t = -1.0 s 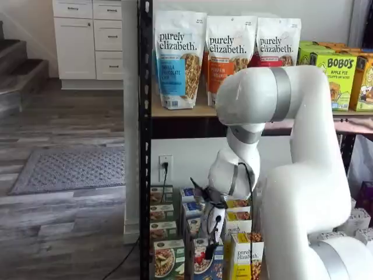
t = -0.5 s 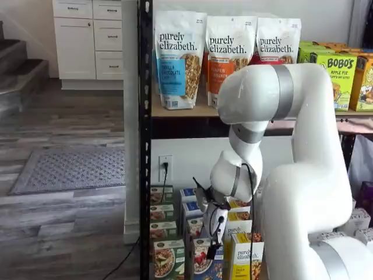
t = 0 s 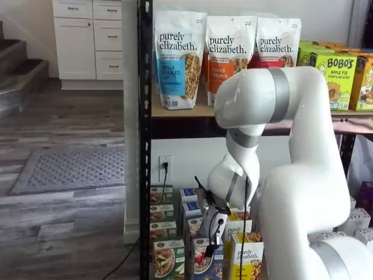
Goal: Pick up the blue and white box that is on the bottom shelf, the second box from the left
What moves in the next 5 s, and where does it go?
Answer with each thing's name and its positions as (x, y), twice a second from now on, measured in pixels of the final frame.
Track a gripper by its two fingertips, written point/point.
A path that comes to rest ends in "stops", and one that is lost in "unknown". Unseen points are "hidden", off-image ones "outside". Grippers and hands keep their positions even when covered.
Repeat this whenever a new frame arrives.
robot gripper: (208, 257)/(207, 248) (209, 255)/(208, 247) (209, 257)/(208, 248) (208, 259)/(207, 250) (209, 262)/(207, 252) (209, 264)/(207, 254) stops

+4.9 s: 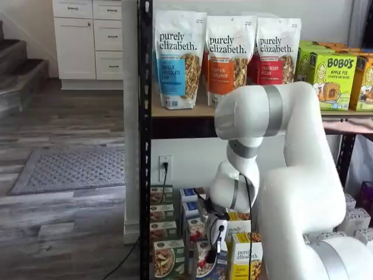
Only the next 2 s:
blue and white box: (210, 263) (214, 262) (217, 261) (220, 258) (223, 255)
robot gripper: (210, 262)/(209, 255) (214, 263)/(213, 255) (217, 261)/(216, 253) (221, 256)/(219, 248) (223, 253)/(221, 244)

